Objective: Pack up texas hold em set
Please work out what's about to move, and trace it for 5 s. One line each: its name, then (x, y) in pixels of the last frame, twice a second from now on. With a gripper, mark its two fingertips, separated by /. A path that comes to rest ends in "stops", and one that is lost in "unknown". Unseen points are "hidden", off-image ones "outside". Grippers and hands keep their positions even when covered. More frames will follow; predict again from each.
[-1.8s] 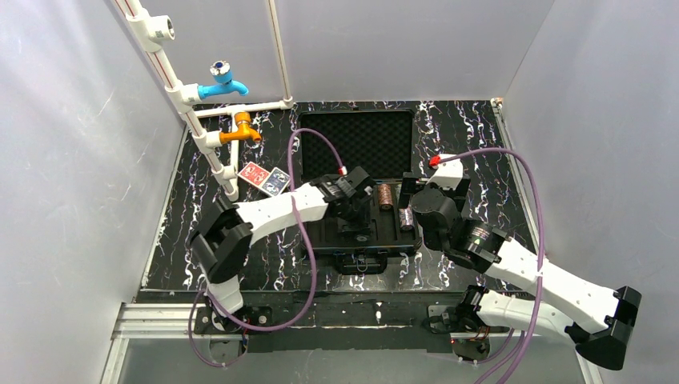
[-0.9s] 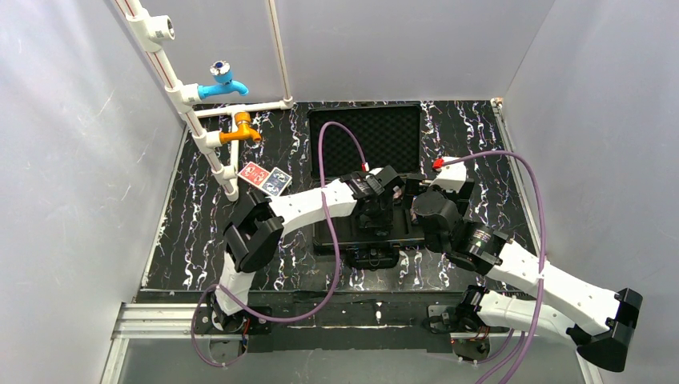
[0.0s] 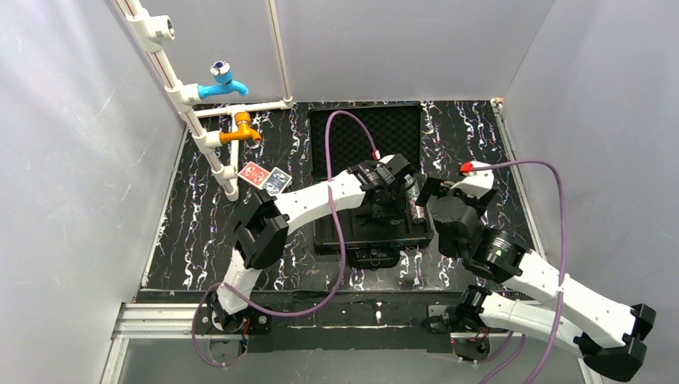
left gripper: (384, 217)/(402, 214) (389, 216)/(406, 213) (391, 213)/(409, 209) (384, 211)/(402, 206) (358, 222)/(376, 218) (325, 238)/(340, 234) (300, 253)/(315, 249) (290, 261)/(306, 257) (289, 262)/(305, 257) (291, 262)/(307, 257) (298, 247)/(313, 237)
right gripper: (419, 202)/(429, 180) (425, 202)/(437, 179) (424, 203)/(436, 181) (424, 209)/(435, 186) (421, 222)/(428, 200) (407, 230)/(410, 211) (395, 231)/(397, 214) (394, 227)/(395, 210) (395, 223)/(396, 206) (395, 221)/(396, 204) (393, 221)/(392, 199)

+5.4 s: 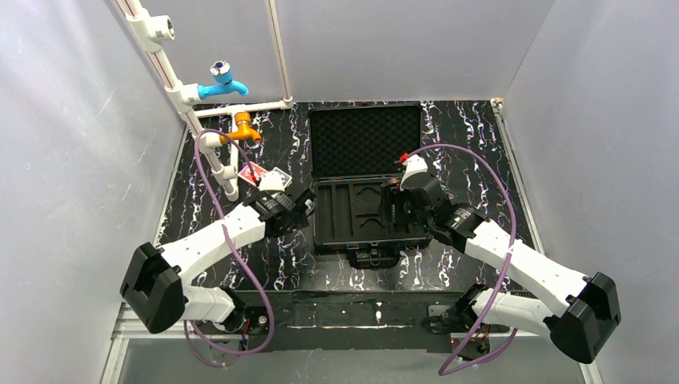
blue card deck: (276, 181) hidden hidden (271, 186) (269, 186) (269, 187) (269, 190) (270, 193) (272, 195) (271, 199) (271, 200)
left gripper: (298, 224)/(312, 210) (307, 193)/(320, 180) (299, 184)/(311, 170) (288, 184)/(299, 170) (284, 182)/(297, 169) (281, 182)/(296, 171) (275, 183)/(293, 178) (267, 184)/(287, 188) (264, 186)/(285, 191) (260, 192)/(282, 196) (259, 195)/(283, 200)

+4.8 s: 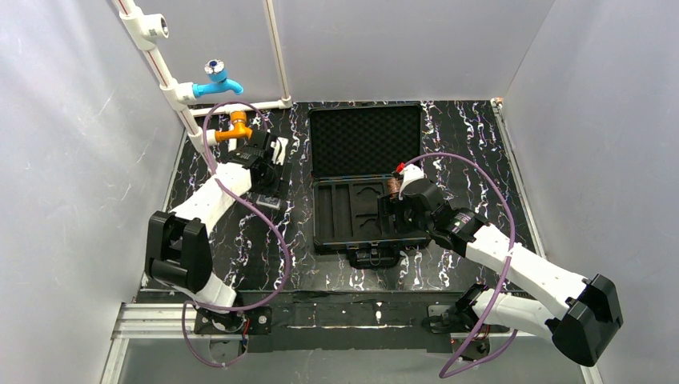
blue card deck: (269, 199) (273, 201) (286, 202) (300, 191) (317, 184) (332, 180) (339, 183) (353, 187) (363, 186) (369, 189) (369, 190)
left gripper: (258, 194)/(281, 198) (261, 196)/(286, 202) (275, 197)/(299, 205) (290, 187)/(312, 196) (309, 184)/(331, 182) (322, 188)/(346, 175) (329, 190)/(353, 176) (340, 193)/(367, 182) (350, 190)/(378, 183) (354, 193)/(384, 188) (355, 194)/(385, 190)
right gripper: (383, 226)/(382, 199) (383, 226)/(382, 199) (384, 226)/(383, 199) (388, 224)/(387, 197) (395, 222)/(394, 195) (411, 219)/(411, 192) (417, 219)/(422, 192) (417, 219)/(424, 192) (430, 217)/(439, 193) stops

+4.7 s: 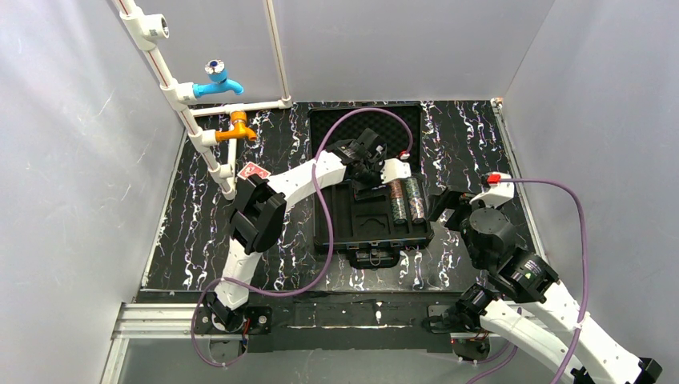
left gripper: (354, 193)/(384, 189) (355, 194)/(385, 190) (356, 195)/(386, 191) (357, 196)/(387, 193) (359, 198)/(389, 194) (342, 196)/(369, 185) (313, 192)/(336, 169) (294, 203)/(312, 174) stops
right gripper: (431, 216)/(440, 193) (431, 218)/(440, 194) (431, 219)/(439, 196) (431, 220)/(439, 197) (431, 221)/(439, 197) (421, 219)/(427, 194) (405, 215)/(407, 188) (376, 200)/(377, 174) (360, 187)/(360, 162) (360, 193)/(360, 171) (359, 193)/(359, 172)

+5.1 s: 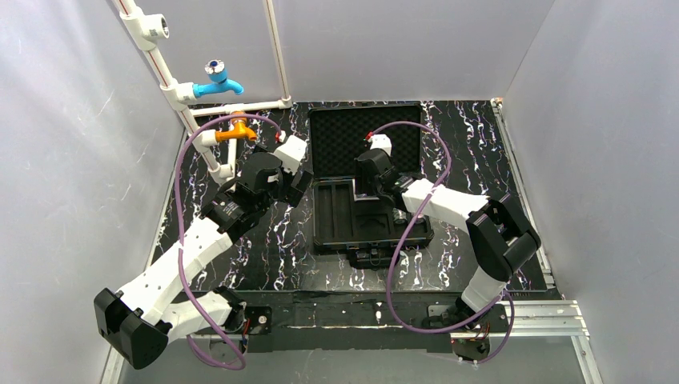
left gripper: (294, 205)/(311, 176) (294, 205)/(311, 176) (293, 205)/(310, 177) (293, 206)/(310, 177) (294, 206)/(310, 178) (300, 206)/(315, 176) (304, 189)/(318, 159) (303, 161)/(318, 134) (293, 160)/(307, 132) (281, 162)/(296, 132) (270, 163)/(285, 132)
right gripper: (359, 193)/(359, 172) (350, 183)/(348, 160) (353, 186)/(351, 162) (356, 191)/(354, 165) (361, 201)/(359, 177) (367, 206)/(365, 182) (374, 206)/(373, 182) (379, 207)/(380, 182) (379, 210)/(381, 185) (379, 213)/(381, 187) (379, 217)/(381, 190)

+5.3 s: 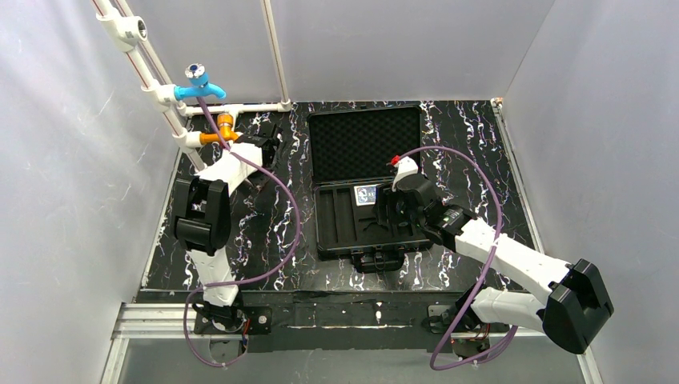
red card deck: (254, 175) (254, 175) (254, 175) (254, 175) (254, 175) (253, 175) (253, 181) (253, 197) (256, 218) stops
white pipe frame with taps: (188, 101) (183, 100) (180, 99) (178, 99) (175, 99) (169, 99) (165, 98) stops
left gripper: (265, 164)/(279, 133) (261, 153)/(273, 124) (256, 145)/(268, 118) (251, 136)/(264, 112) (248, 132)/(261, 111) (242, 141)/(258, 127) (233, 159)/(253, 152) (233, 178)/(255, 175) (235, 199)/(259, 198) (234, 206)/(259, 203) (238, 208)/(263, 194)

